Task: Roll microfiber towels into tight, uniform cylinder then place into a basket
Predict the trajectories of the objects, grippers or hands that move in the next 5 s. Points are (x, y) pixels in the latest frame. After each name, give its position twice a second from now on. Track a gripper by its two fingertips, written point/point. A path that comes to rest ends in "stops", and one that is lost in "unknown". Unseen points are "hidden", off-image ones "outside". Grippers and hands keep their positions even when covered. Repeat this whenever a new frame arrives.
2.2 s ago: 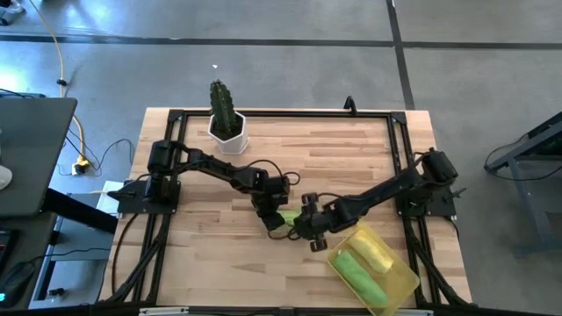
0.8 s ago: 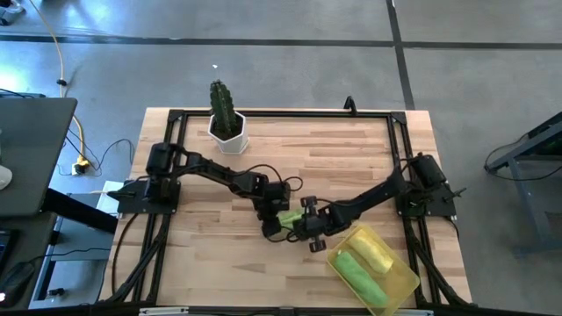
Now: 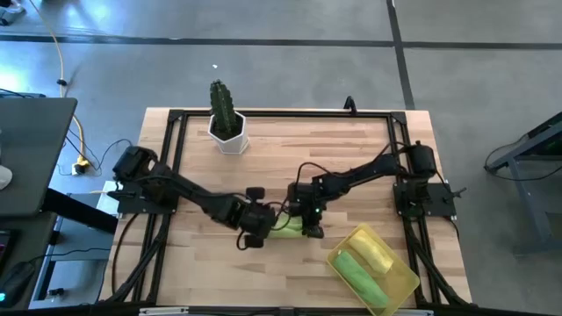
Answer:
robot's left gripper: (268, 214)/(267, 219) (274, 222)/(273, 229) (279, 216)/(278, 224) (277, 230)/(277, 231) (276, 227)/(276, 228) (275, 220)/(275, 220) stops
robot's right gripper: (303, 233)/(303, 233) (302, 225)/(302, 225) (302, 225)/(302, 225) (308, 222)/(307, 215) (309, 223)/(305, 215) (303, 233)/(299, 225) (302, 226)/(299, 219) (303, 230)/(299, 217) (302, 230)/(299, 216) (299, 231)/(296, 218) (296, 224)/(293, 211)

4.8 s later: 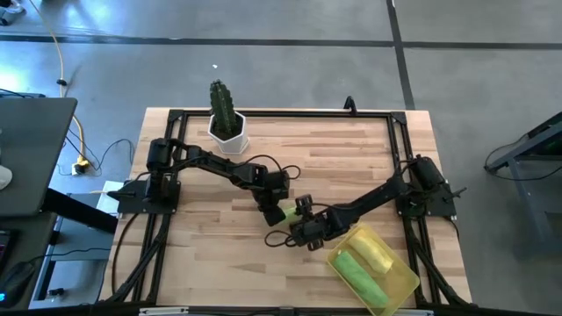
light green microfiber towel: (291, 217) (291, 216) (290, 217) (289, 220) (287, 225) (304, 217) (320, 206) (342, 236) (364, 265) stops
robot's left gripper: (277, 219)/(277, 220) (277, 220)/(278, 221) (276, 227)/(276, 227) (266, 217)/(267, 221) (246, 205)/(247, 210) (238, 200)/(241, 205) (236, 203)/(239, 208) (242, 210)/(246, 215) (250, 218)/(253, 223) stops
robot's right gripper: (298, 226)/(295, 213) (295, 222)/(292, 210) (294, 217)/(293, 213) (296, 220)/(296, 220) (299, 225)/(299, 225) (302, 229)/(302, 229) (323, 209)/(323, 209) (361, 228)/(361, 228) (370, 265)/(370, 265) (364, 273)/(364, 273) (363, 279)/(368, 267)

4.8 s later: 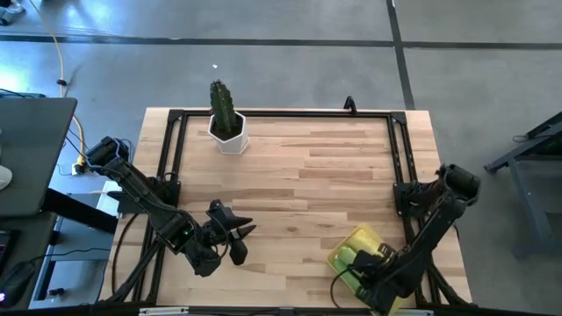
robot's left gripper: (253, 221)/(256, 226) (250, 221)/(252, 227) (226, 227)/(227, 234) (217, 219)/(219, 225) (221, 213)/(223, 218) (224, 210)/(227, 215) (238, 206)/(241, 211) (248, 214)/(250, 219) (271, 217)/(271, 223) (298, 193)/(299, 200) (259, 154)/(261, 159)
robot's right gripper: (363, 278)/(367, 270) (355, 265)/(357, 251) (350, 228)/(353, 213) (346, 228)/(347, 214) (351, 216)/(350, 204) (353, 211)/(351, 198) (349, 201)/(349, 189) (353, 192)/(354, 180) (355, 165)/(360, 155) stops

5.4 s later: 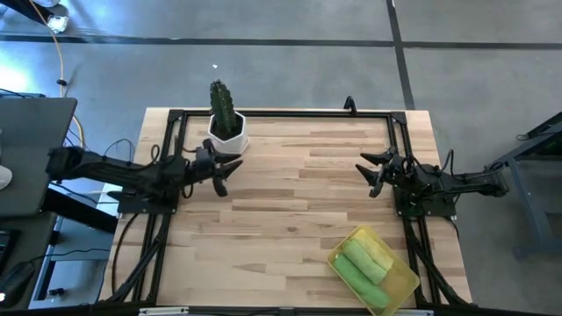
robot's left gripper: (243, 155)/(244, 160) (226, 152)/(228, 156) (218, 152)/(220, 156) stops

